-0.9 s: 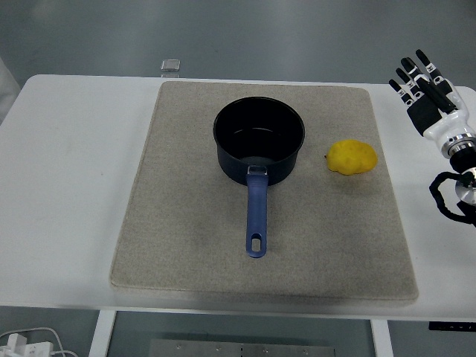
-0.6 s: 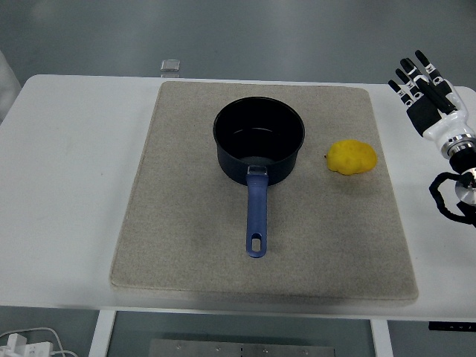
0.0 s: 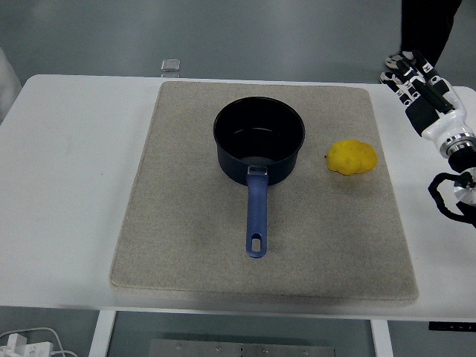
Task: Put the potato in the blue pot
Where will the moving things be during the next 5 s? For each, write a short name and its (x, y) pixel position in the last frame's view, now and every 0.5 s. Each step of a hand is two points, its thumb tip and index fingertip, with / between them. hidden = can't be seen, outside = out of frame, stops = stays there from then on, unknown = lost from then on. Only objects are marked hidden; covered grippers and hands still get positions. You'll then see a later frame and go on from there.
yellow potato: (352, 157) (352, 157) (352, 157) (352, 157) (352, 157) (352, 157) (352, 157) (352, 157) (350, 158) (352, 155) (352, 133)
right robot hand: (414, 81)/(415, 52) (415, 84)/(417, 53) (453, 83)/(460, 51) (408, 93)/(434, 63) (369, 148)/(370, 98) (352, 170)/(343, 119) (351, 174)/(340, 125) (348, 177)/(337, 132) (345, 178)/(333, 140) (346, 175)/(335, 138) (345, 153)/(335, 115)

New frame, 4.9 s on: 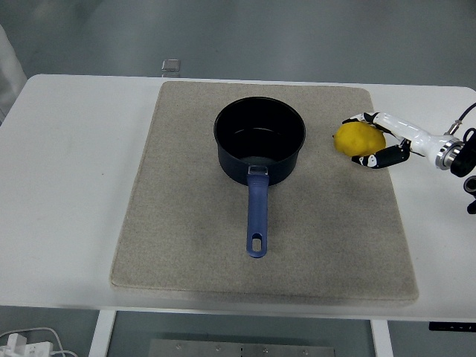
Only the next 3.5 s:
yellow potato: (359, 139) (314, 102) (273, 79) (252, 104) (256, 110) (253, 130) (262, 127) (262, 127)
right robot hand: (353, 159)/(343, 122) (308, 124)/(296, 83) (267, 102)/(254, 60) (248, 126)/(234, 86) (255, 124)/(244, 81) (287, 108)/(285, 60) (352, 77)/(370, 41) (390, 70)/(414, 51)

